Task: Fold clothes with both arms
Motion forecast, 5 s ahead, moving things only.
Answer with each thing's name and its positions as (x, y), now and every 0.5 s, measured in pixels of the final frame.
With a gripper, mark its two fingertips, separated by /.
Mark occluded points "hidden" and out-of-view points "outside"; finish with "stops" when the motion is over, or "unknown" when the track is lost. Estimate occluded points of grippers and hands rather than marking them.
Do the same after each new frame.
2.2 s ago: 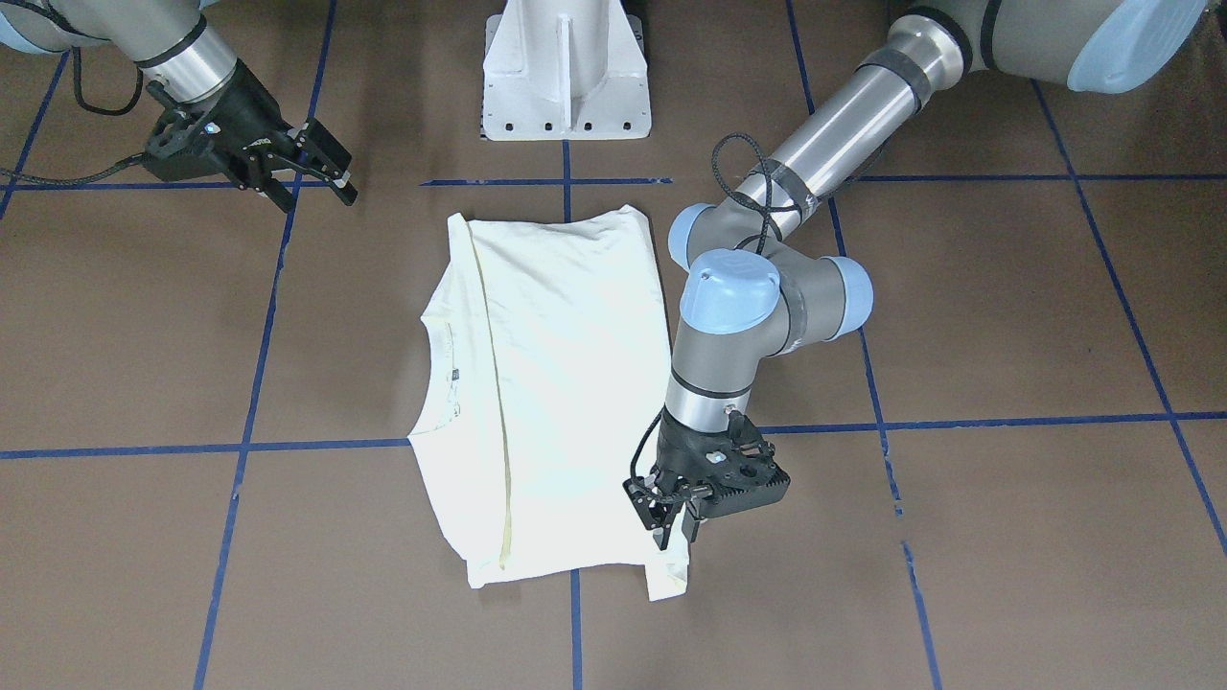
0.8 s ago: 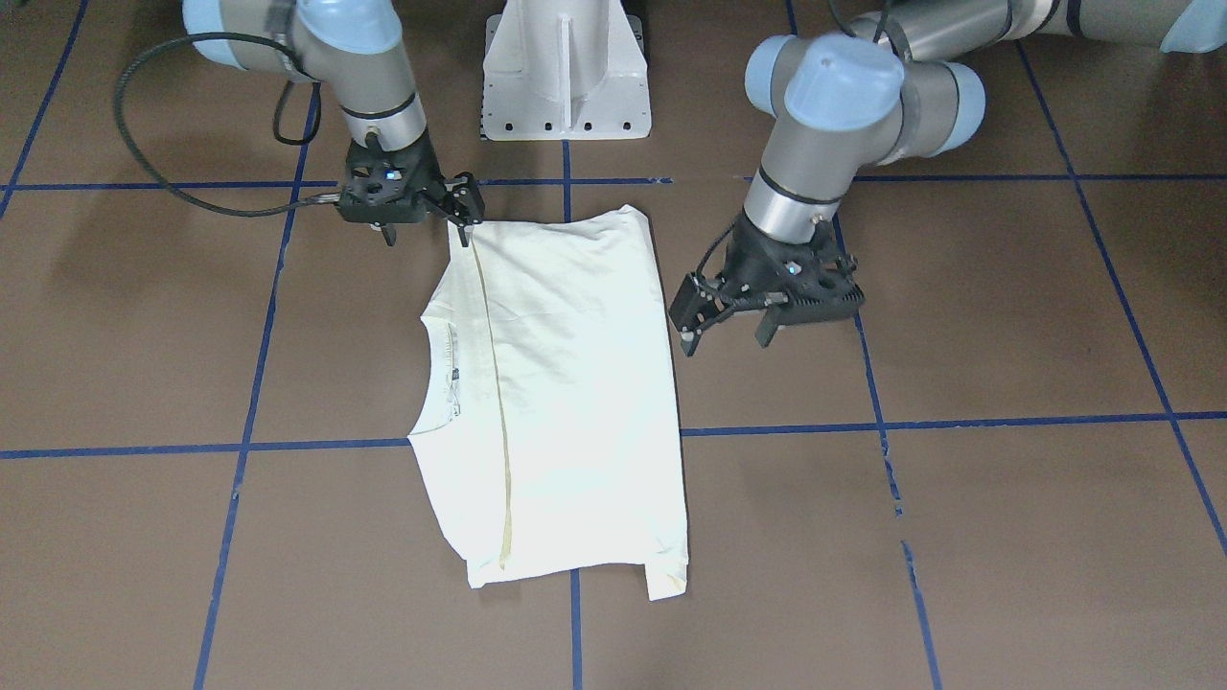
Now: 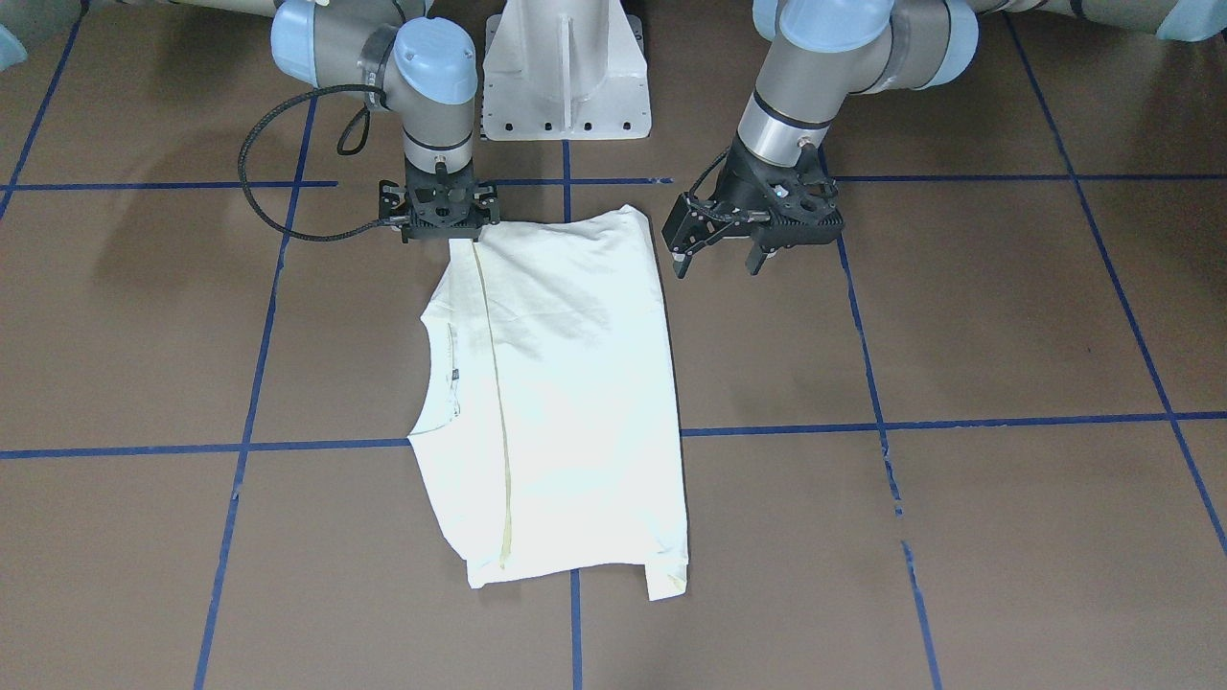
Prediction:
robot's left gripper: (745, 274)/(678, 276) (744, 274)/(677, 275) (742, 273)/(675, 274) (737, 271)/(669, 272) (730, 268)/(662, 267) (728, 267)/(661, 265) (727, 266)/(660, 264) (696, 243)/(635, 247) (669, 216)/(616, 228) (664, 211)/(618, 228) (652, 221)/(612, 237)
robot's right gripper: (475, 239)/(411, 240) (472, 239)/(409, 241) (473, 240)/(411, 243) (463, 245)/(400, 248) (426, 266)/(361, 266) (419, 280)/(350, 279) (446, 296)/(374, 298) (474, 257)/(401, 268) (471, 235)/(398, 245) stops

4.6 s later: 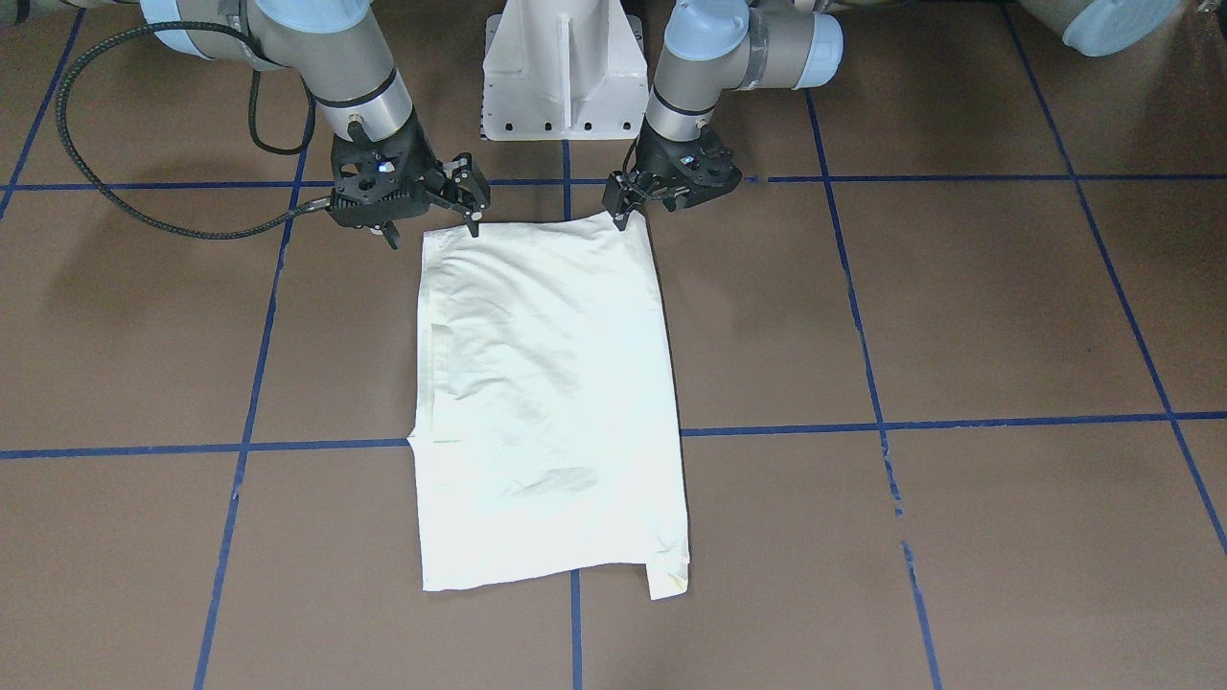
robot's left gripper: (662, 214)/(619, 230) (649, 223)/(611, 238) (630, 231)/(624, 233) (623, 222)/(620, 223) stops
robot's right gripper: (476, 234)/(403, 245) (477, 233)/(404, 245) (477, 234)/(404, 245) (480, 233)/(410, 239) (495, 231)/(439, 214) (500, 254)/(452, 231) (496, 262)/(449, 238) (491, 262)/(444, 237) (490, 260)/(445, 235) (485, 259)/(453, 242) (479, 257)/(465, 250)

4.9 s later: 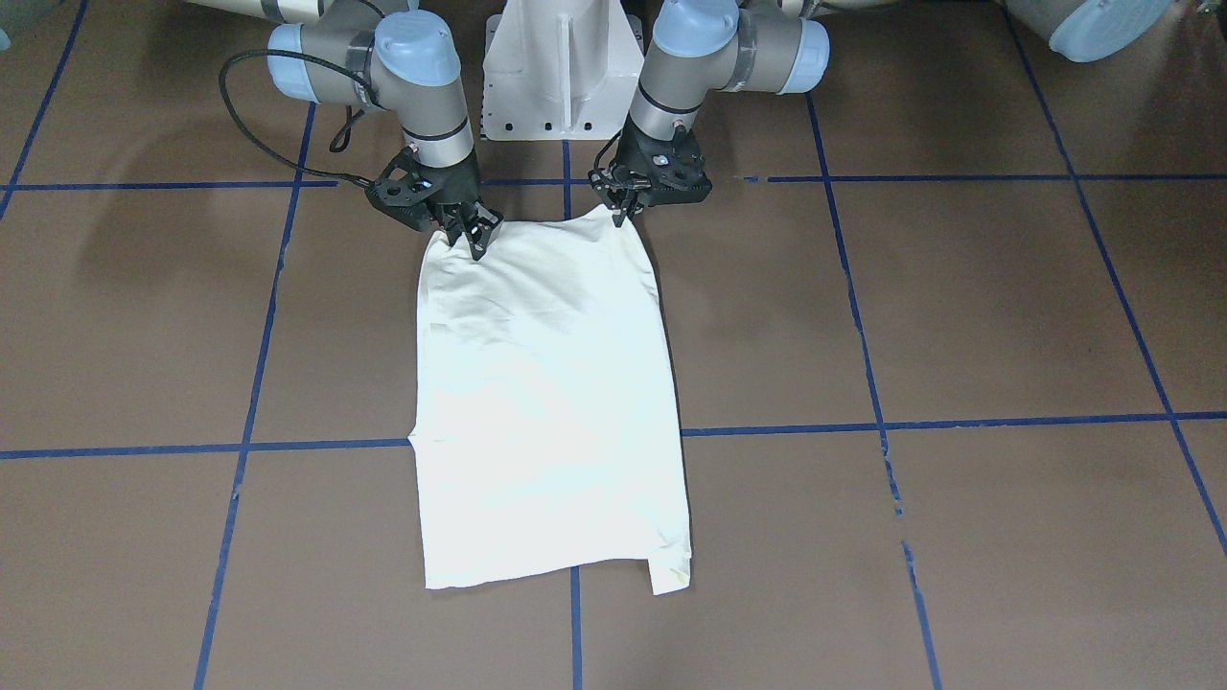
white T-shirt: (548, 401) (547, 387) (545, 374) (544, 354) (543, 330) (542, 345) (539, 393) (537, 415) (534, 429) (531, 439) (529, 447)
robot's left gripper: (620, 225)/(616, 225) (620, 224)/(616, 225) (617, 216)/(613, 216) (623, 180)/(618, 181) (616, 155)/(612, 155) (610, 209)/(606, 209) (605, 344)/(600, 345) (634, 449)/(629, 450) (673, 464)/(630, 476) (690, 431)/(629, 437) (647, 379)/(591, 377)
robot's right gripper: (481, 258)/(461, 247) (477, 255)/(473, 252) (481, 247)/(477, 245) (498, 193)/(494, 191) (503, 185)/(498, 184) (480, 225)/(476, 224) (459, 339)/(454, 337) (451, 448)/(446, 444) (450, 491)/(417, 468) (425, 519)/(363, 479) (391, 517)/(327, 481)

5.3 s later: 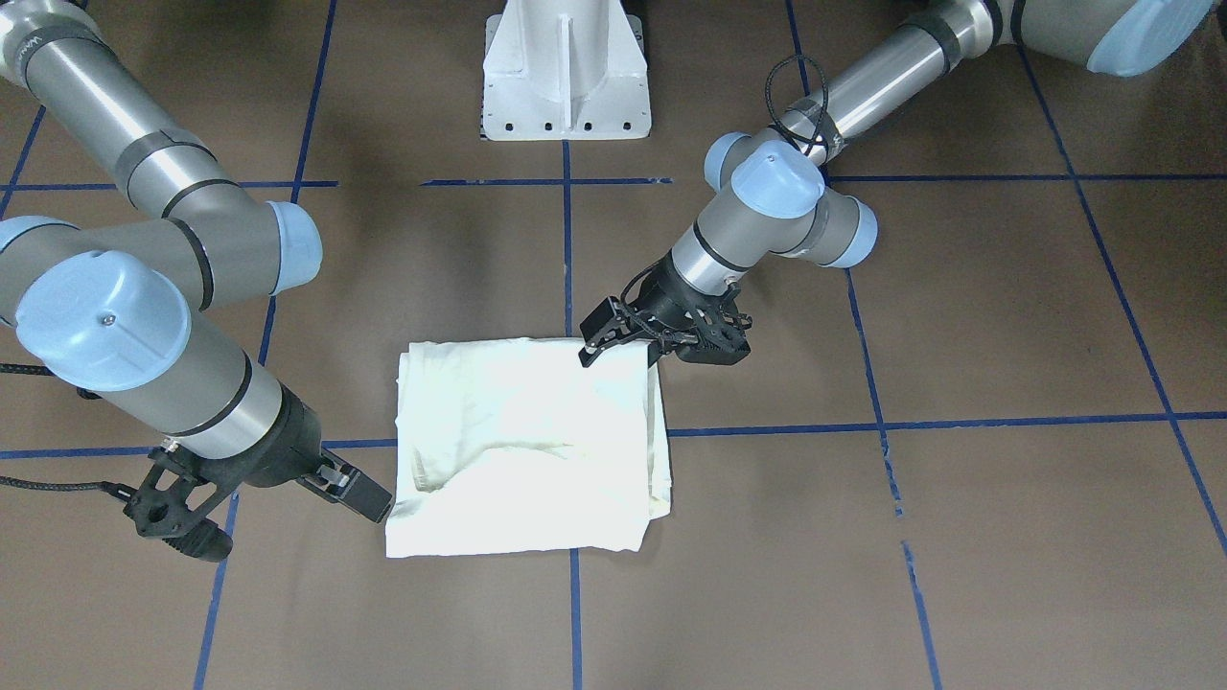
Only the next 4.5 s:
robot's left gripper: (636, 367)/(580, 363) (603, 321)/(549, 311) (642, 261)/(591, 240) (828, 321)/(769, 295) (1154, 365)/(1066, 342) outside/(1187, 279) outside/(1220, 275) outside outside outside
robot's right gripper: (382, 515)/(318, 479) (376, 511)/(312, 476) (336, 494)/(270, 466) (179, 451)/(103, 444) outside outside outside outside outside outside

